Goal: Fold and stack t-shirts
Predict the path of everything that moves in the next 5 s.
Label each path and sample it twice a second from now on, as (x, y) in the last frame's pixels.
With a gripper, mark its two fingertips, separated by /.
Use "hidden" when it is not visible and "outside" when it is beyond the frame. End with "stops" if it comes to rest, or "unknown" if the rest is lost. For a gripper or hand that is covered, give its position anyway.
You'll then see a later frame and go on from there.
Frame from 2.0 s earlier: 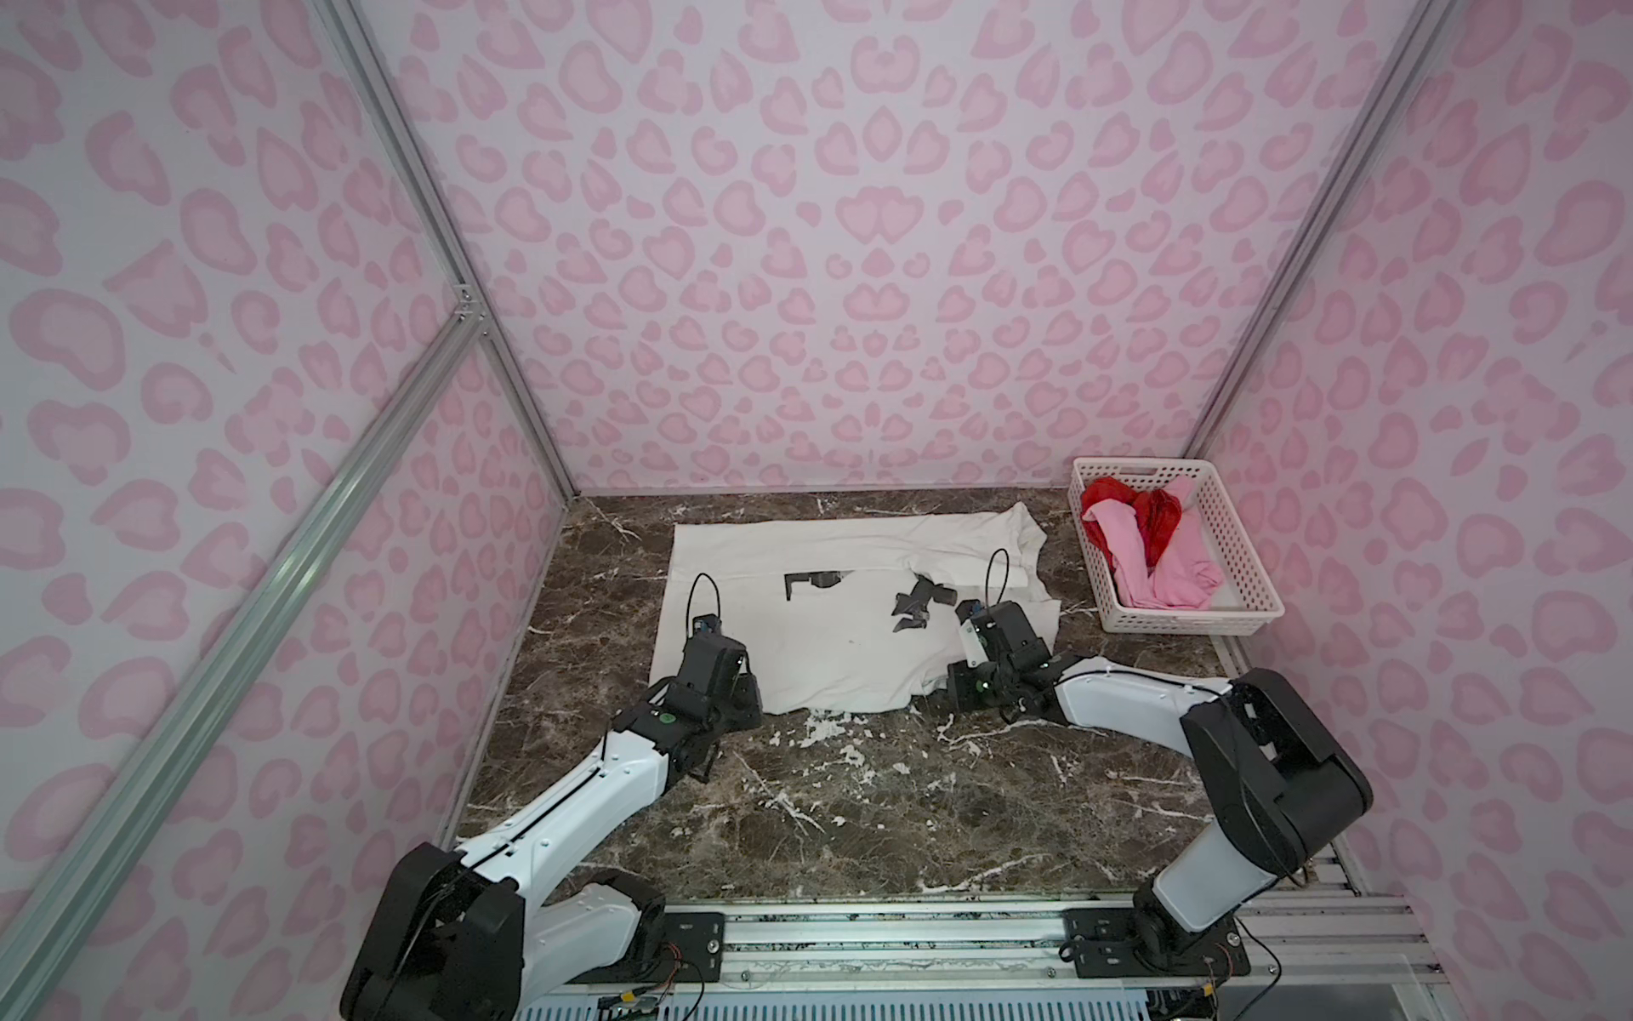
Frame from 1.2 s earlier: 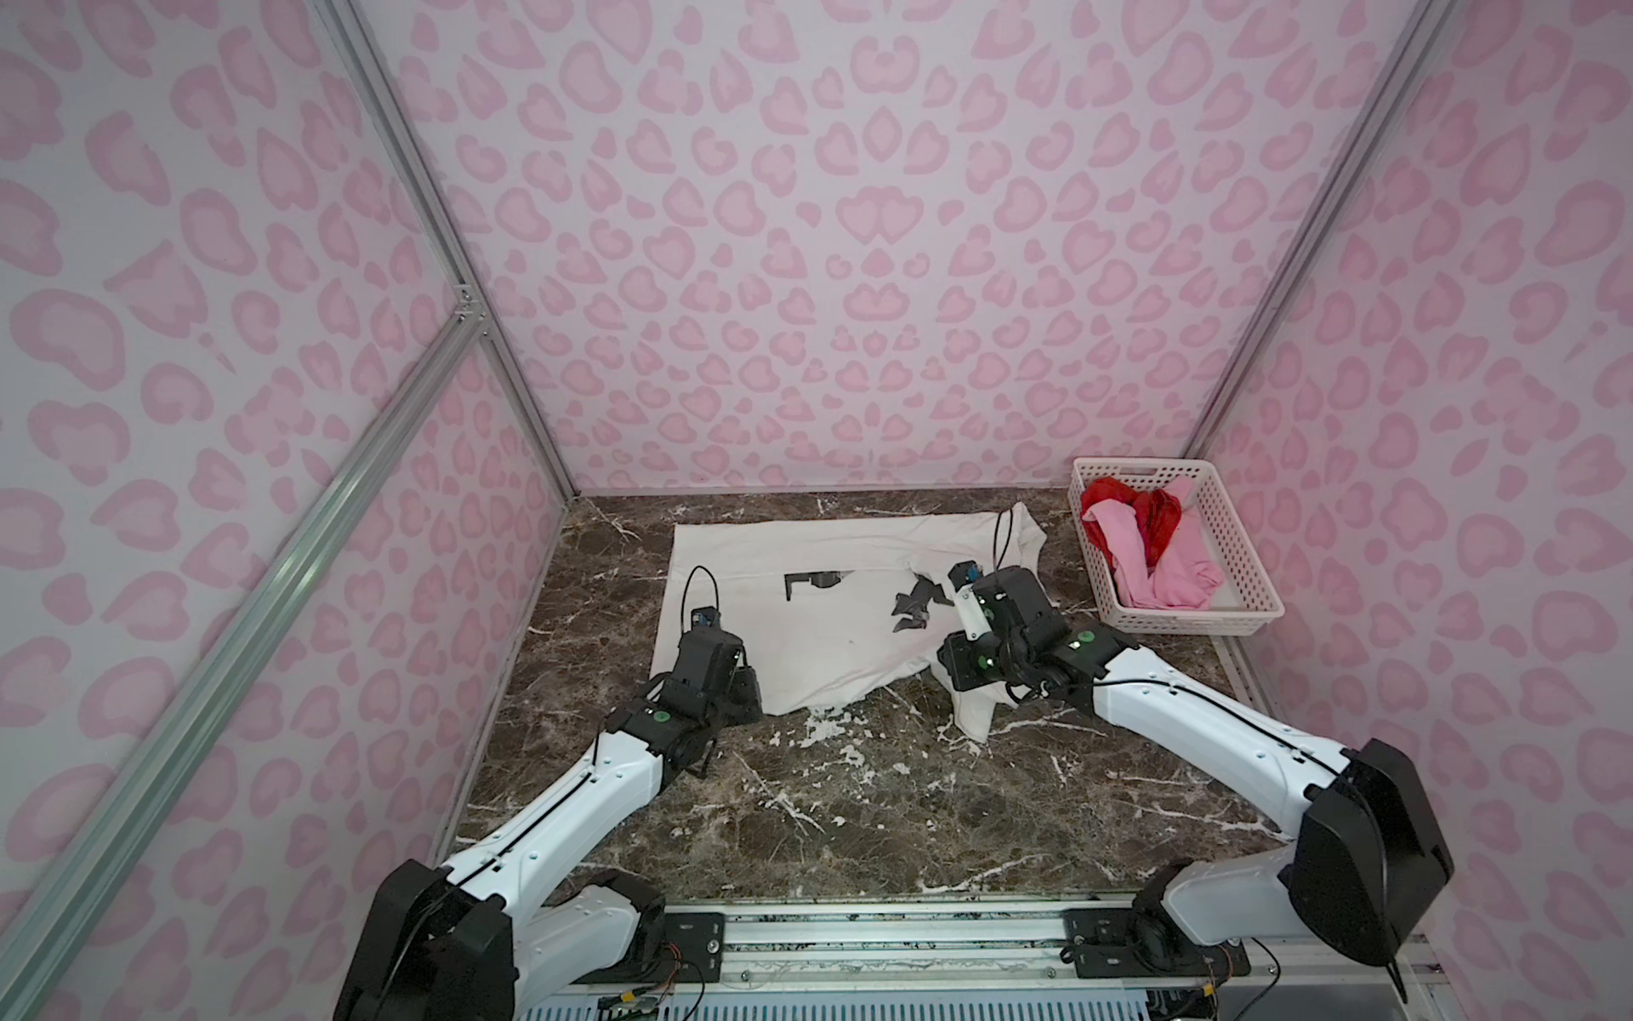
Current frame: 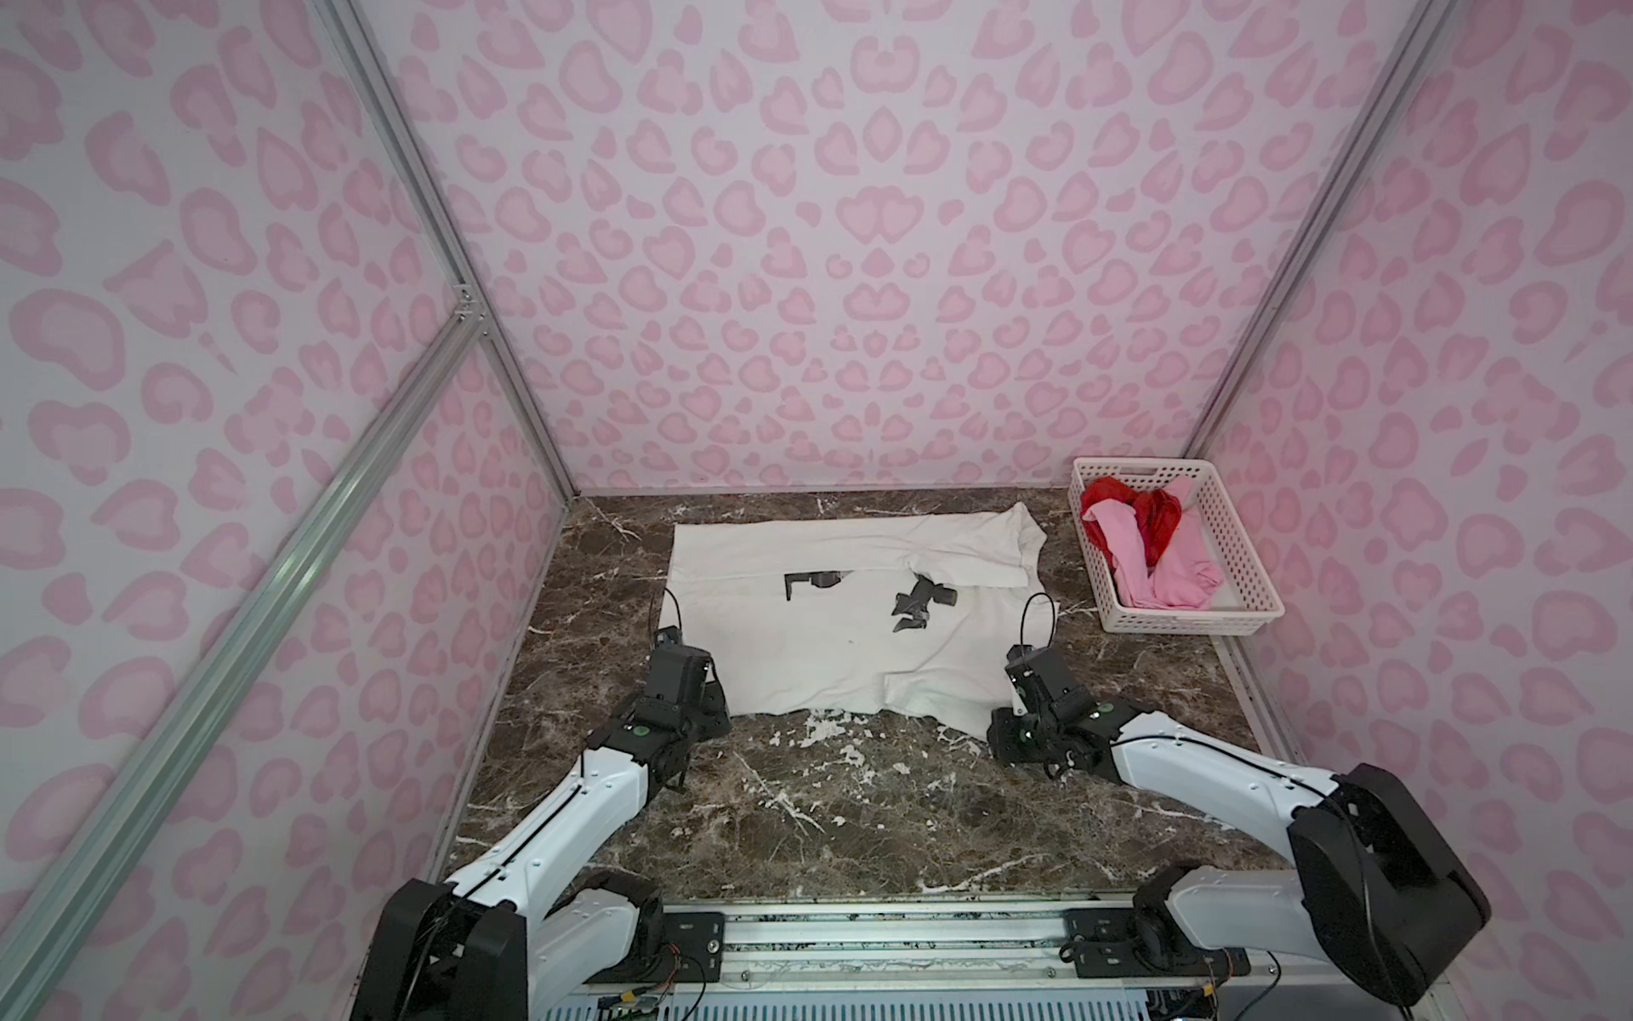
robot's left gripper: (693, 706)/(720, 699) (667, 710)/(694, 699) (646, 716)/(670, 705) (651, 731)/(665, 724) (657, 713)/(657, 713) (645, 684)/(645, 684) (659, 625)/(660, 625) (678, 618)/(679, 618) (671, 621)/(671, 621) stops
robot's right gripper: (989, 736)/(1009, 736) (975, 730)/(992, 730) (974, 729)/(989, 729) (981, 729)/(984, 729) (995, 724)/(995, 724) (1005, 687)/(1006, 687) (1003, 612)/(1003, 612) (1005, 579)/(1006, 579) stops

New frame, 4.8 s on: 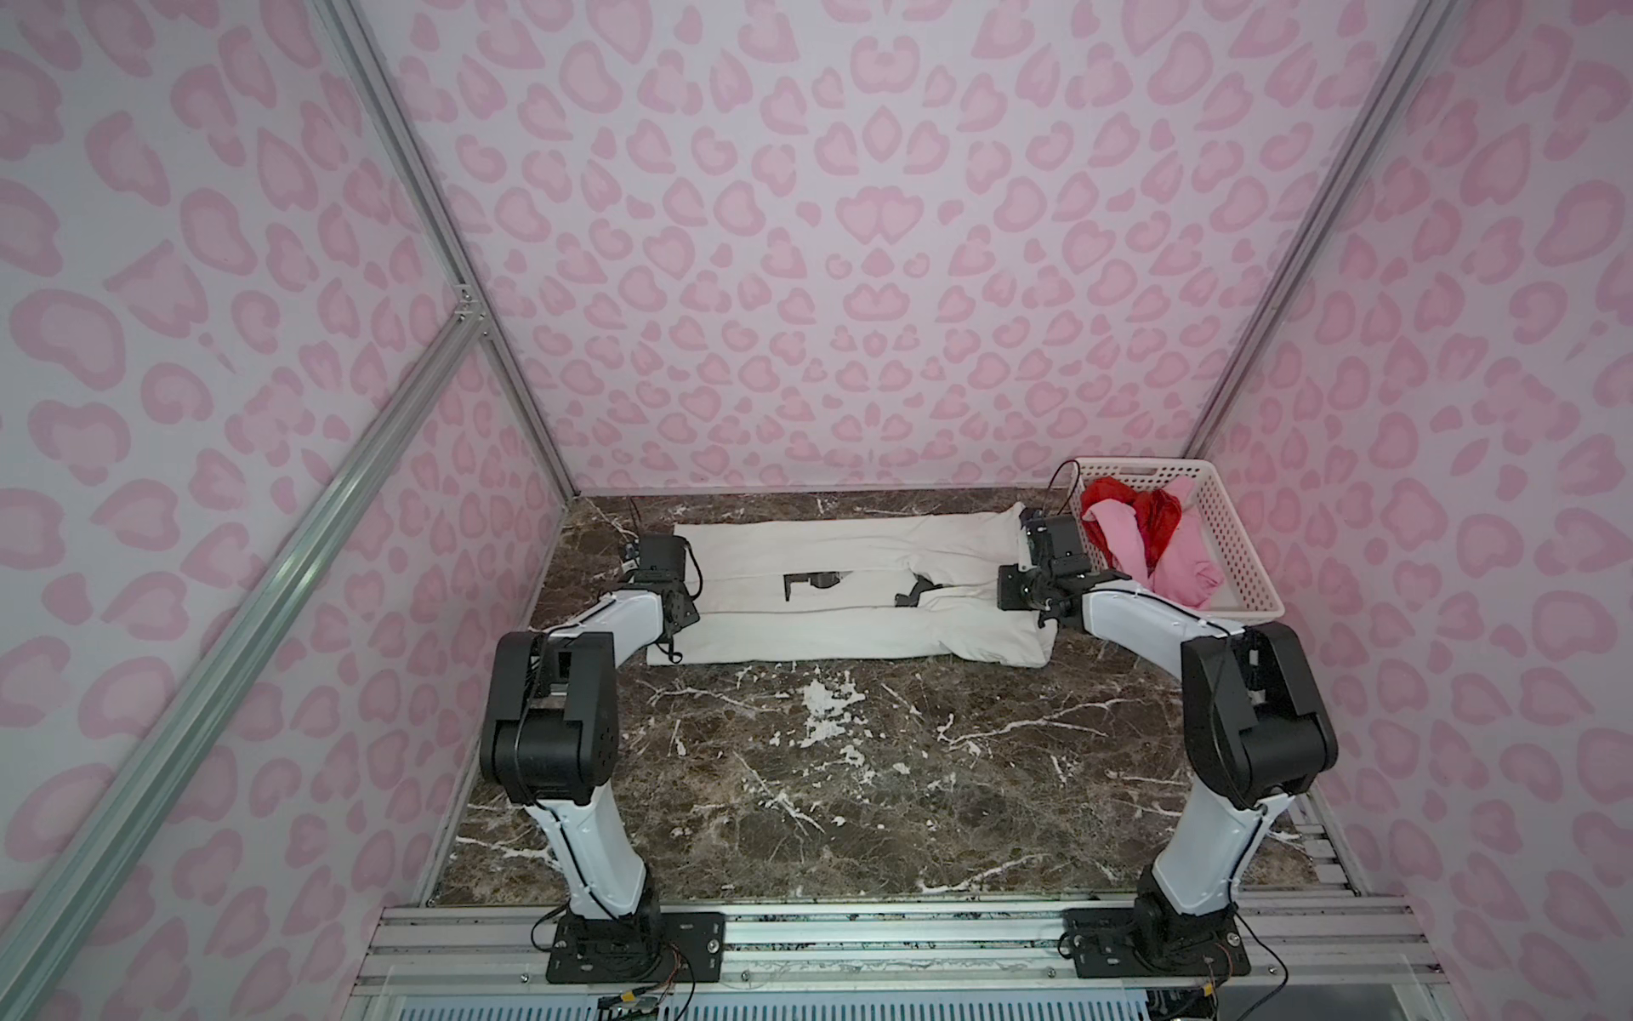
white t-shirt with black print: (855, 590) (855, 590) (855, 590) (855, 590) (855, 590) (868, 626) (886, 686) (890, 699) (890, 699) (864, 691) (836, 683)
robot's left gripper: (658, 619)/(658, 619) (654, 608)/(661, 604) (652, 603)/(660, 600) (644, 593)/(654, 588) (624, 571)/(638, 563) (623, 555)/(639, 546) (699, 565)/(713, 560) (858, 573)/(874, 573) (911, 572)/(924, 571) (880, 570)/(892, 566) (800, 556)/(812, 549)
robot's right gripper: (1012, 583)/(1013, 583) (1009, 560)/(1024, 560) (944, 578)/(960, 576) (799, 577)/(810, 574) (720, 626)/(729, 622) (756, 699)/(766, 694) (885, 812)/(900, 805) (969, 713)/(990, 711) (980, 680)/(1000, 679) (986, 671)/(1007, 671) (959, 666)/(978, 666)

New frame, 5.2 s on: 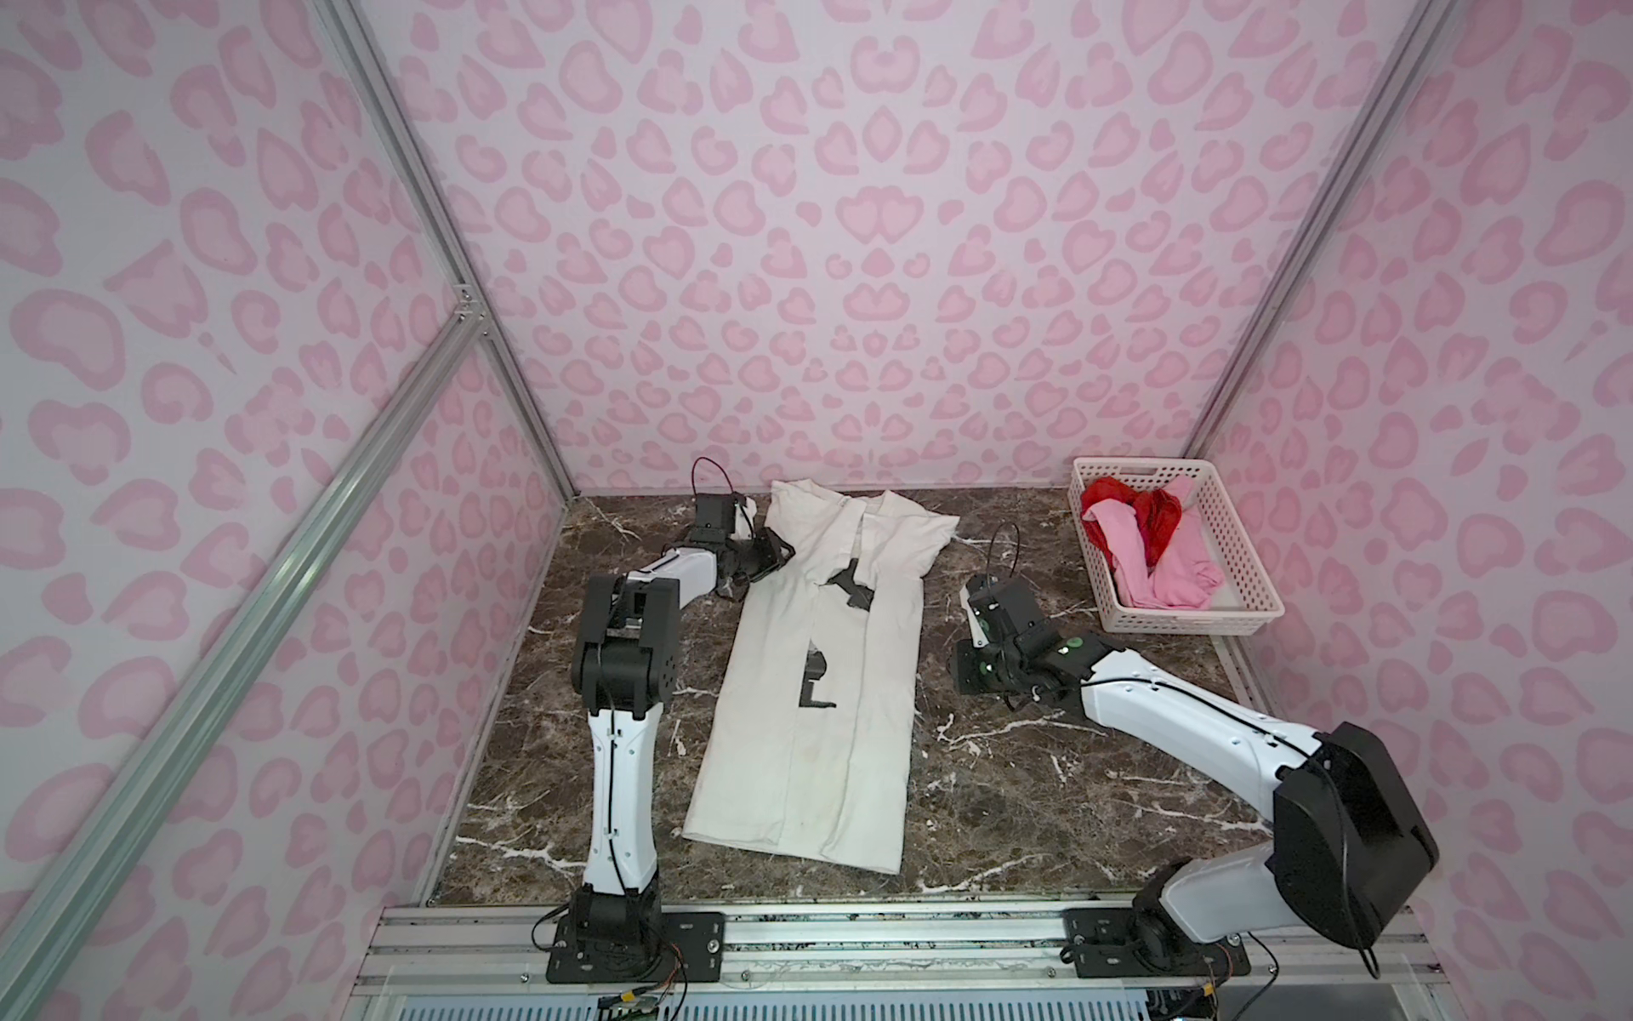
white t-shirt with black print: (824, 679) (816, 679) (816, 679) (816, 679) (816, 679) (817, 679) (822, 672) (827, 644) (827, 614) (827, 606) (825, 601)
robot's left gripper: (781, 559)/(793, 552) (740, 550)/(755, 542) (736, 699)/(756, 693) (708, 767)/(734, 757) (701, 820)/(728, 812) (708, 828)/(723, 824) (737, 783)/(737, 783) (754, 706)/(754, 706) (756, 637)/(757, 637) (760, 625)/(760, 625) (745, 619)/(760, 613)
robot's right gripper: (947, 666)/(966, 665) (914, 692)/(932, 688) (912, 816)/(932, 808) (901, 835)/(921, 826) (895, 839)/(917, 828) (881, 836)/(898, 827) (893, 821)/(893, 821) (894, 747)/(895, 747) (892, 673)/(893, 673) (897, 663)/(897, 662) (888, 643)/(903, 639)

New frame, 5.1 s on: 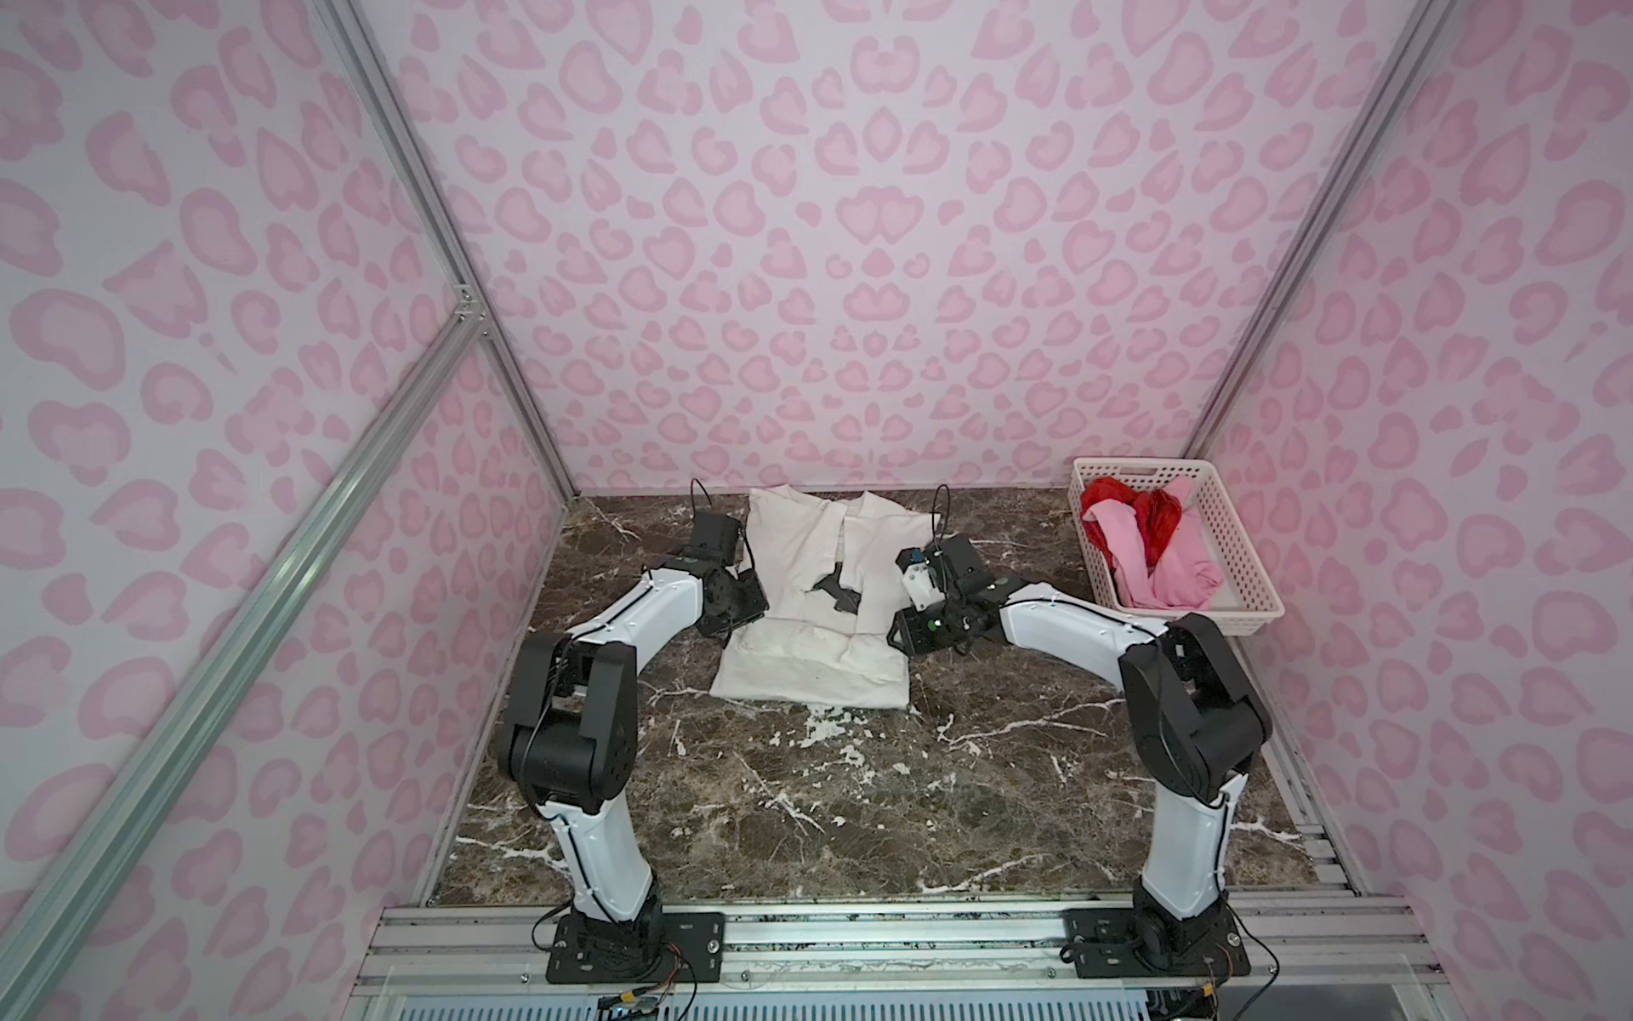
robot's left gripper: (744, 614)/(758, 608) (737, 668)/(751, 661) (750, 640)/(762, 635) (758, 575)/(769, 571) (748, 607)/(760, 602) (760, 609)/(771, 604) (761, 604)/(771, 599) (773, 601)/(784, 597) (774, 596)/(783, 591) (739, 602)/(749, 596) (709, 678)/(723, 672)
robot's right gripper: (888, 640)/(906, 636) (869, 658)/(887, 652) (853, 667)/(869, 662) (857, 596)/(873, 592) (844, 661)/(860, 655) (842, 672)/(859, 667) (872, 591)/(889, 587) (863, 627)/(880, 622) (895, 594)/(911, 592) (906, 628)/(925, 625) (907, 704)/(926, 701)

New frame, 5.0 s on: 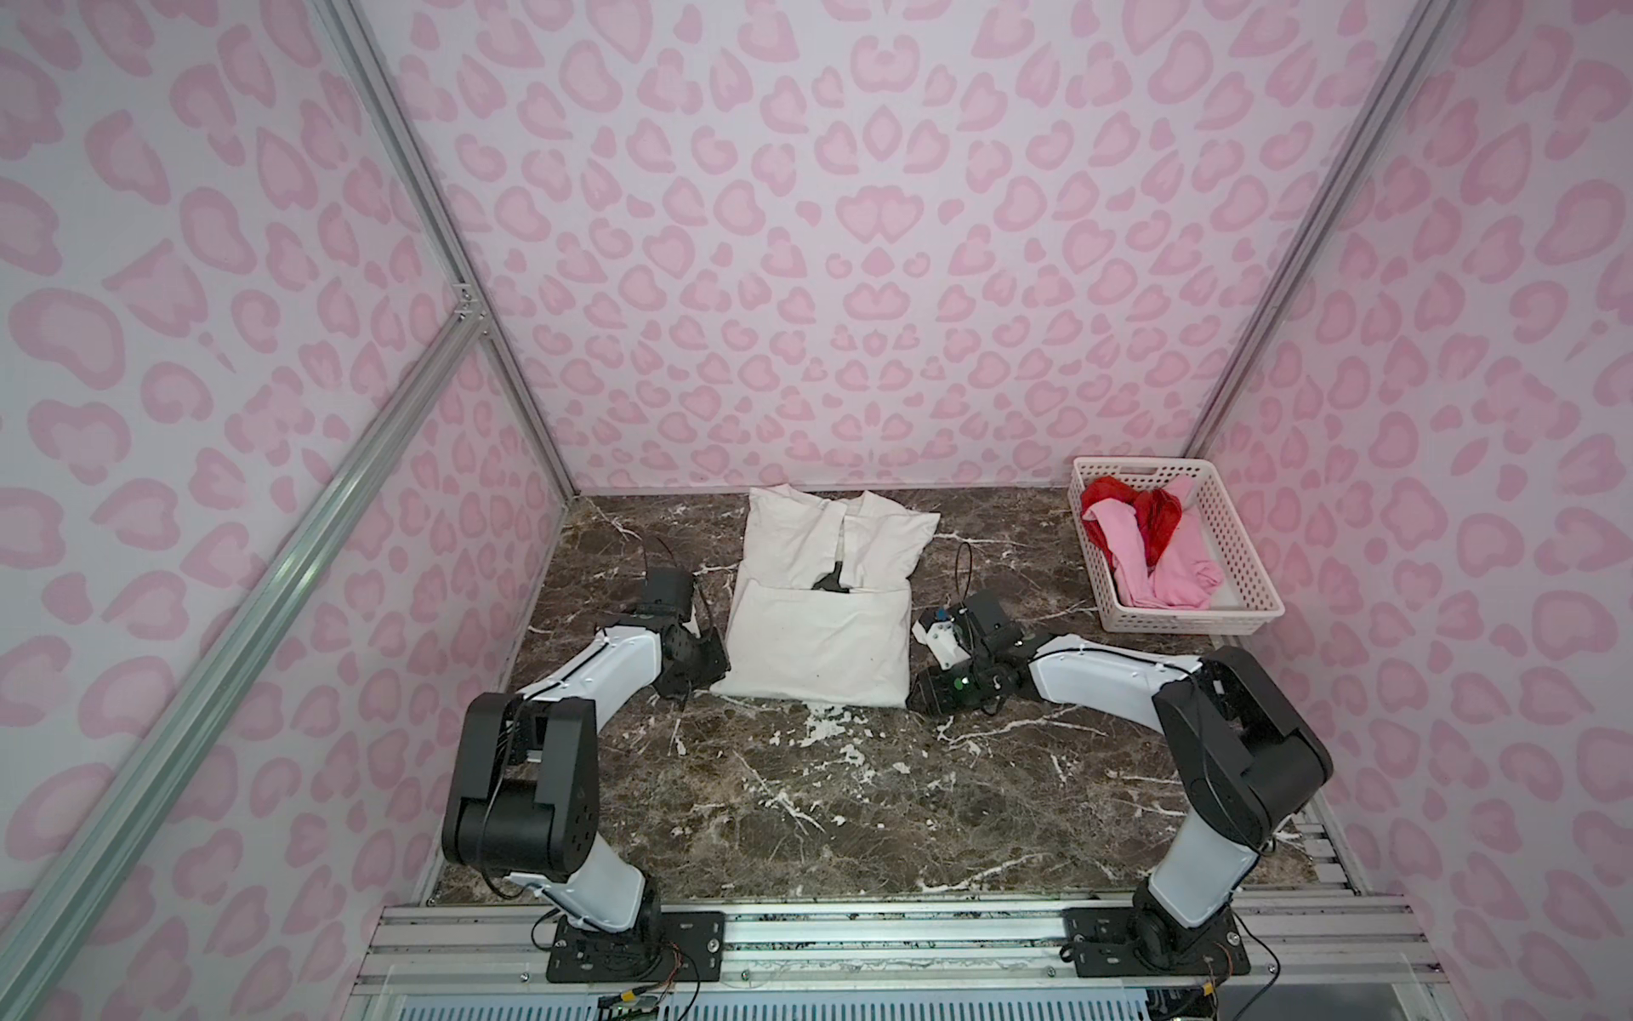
robot's left gripper: (710, 675)/(723, 669) (707, 694)/(722, 688) (724, 694)/(724, 694) (722, 698)/(722, 698) (723, 709)/(723, 709) (723, 701)/(723, 701) (721, 630)/(722, 630) (721, 557)/(721, 557) (715, 537)/(716, 537) (705, 521)/(720, 513) (777, 575)/(791, 569)
robot's right gripper: (908, 705)/(927, 701) (892, 699)/(910, 696) (911, 712)/(911, 712) (928, 723)/(929, 722) (891, 727)/(912, 721) (911, 709)/(912, 709) (897, 621)/(897, 621) (905, 546)/(906, 546) (890, 509)/(890, 509) (880, 515)/(897, 513) (854, 552)/(870, 549)

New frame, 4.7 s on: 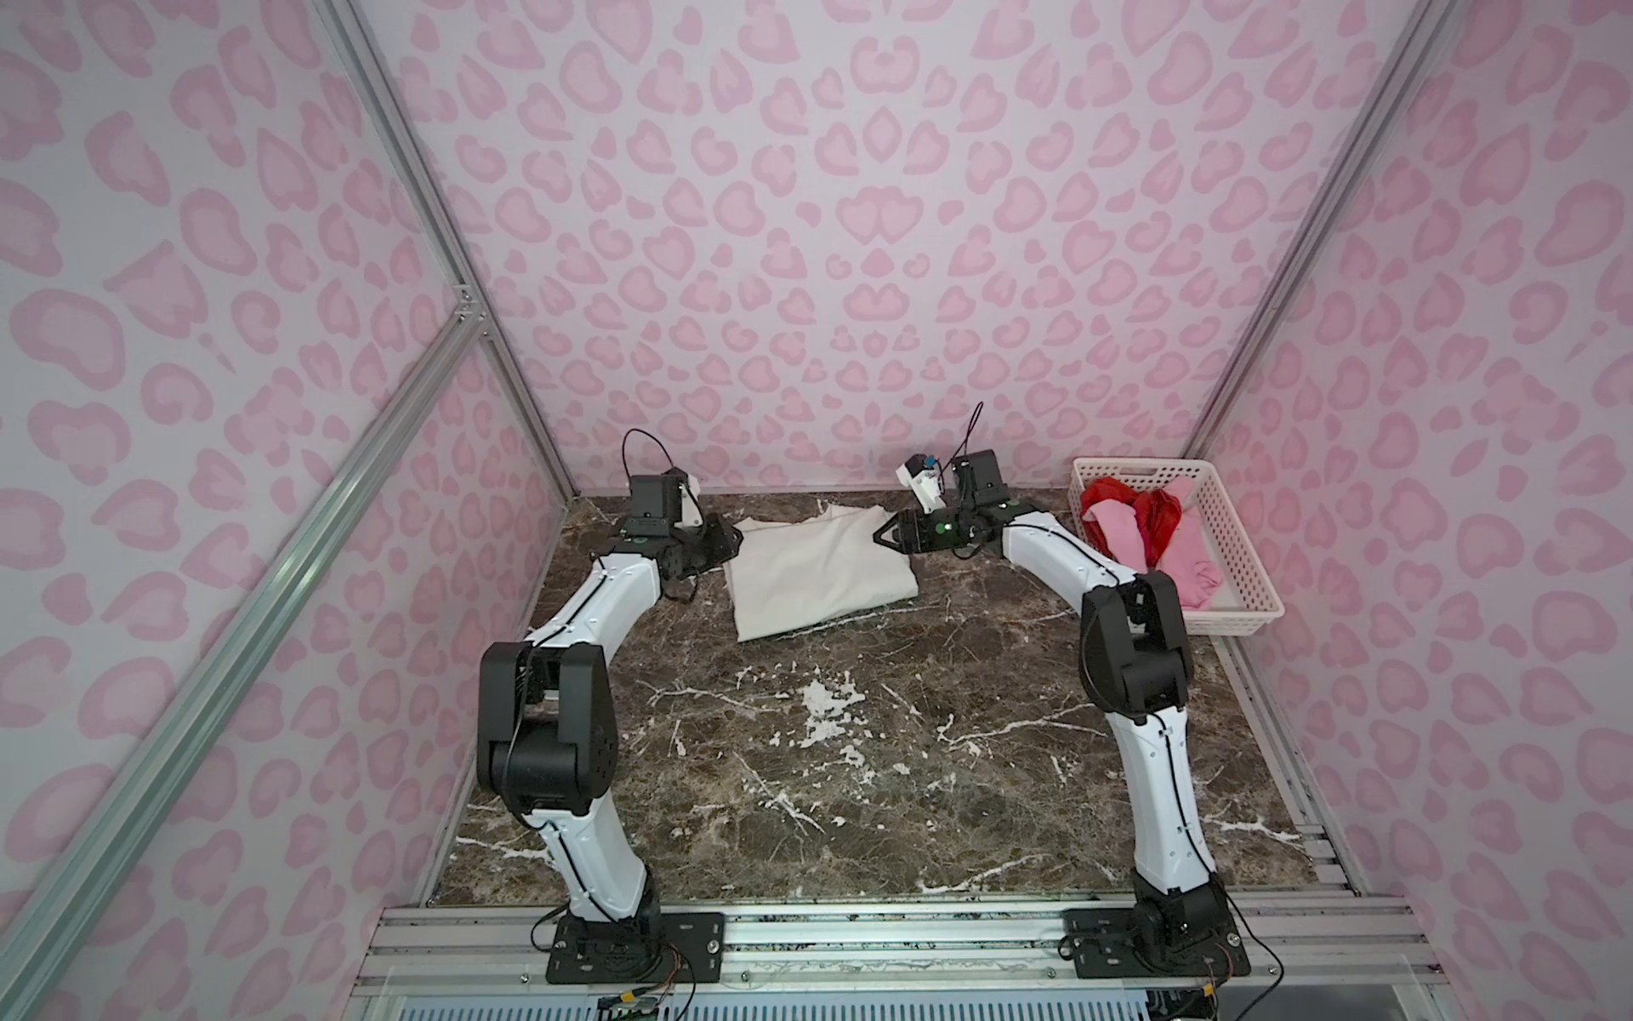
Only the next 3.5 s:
white t-shirt with black print: (819, 569) (822, 569) (829, 582) (832, 582) (832, 582) (729, 582) (677, 587) (669, 590)
robot's left gripper: (729, 543)/(744, 536) (782, 595)/(796, 588) (735, 599)/(748, 591) (785, 571)/(805, 564) (823, 587)/(856, 584) (710, 584)/(759, 569) (662, 596)/(711, 576) (676, 586)/(732, 575)
robot's right gripper: (874, 537)/(891, 535) (860, 569)/(877, 568) (877, 608)/(899, 606) (920, 611)/(951, 606) (958, 638)/(993, 632) (1000, 630)/(1039, 626) (1013, 617)/(1074, 613) (1014, 617)/(1074, 614)

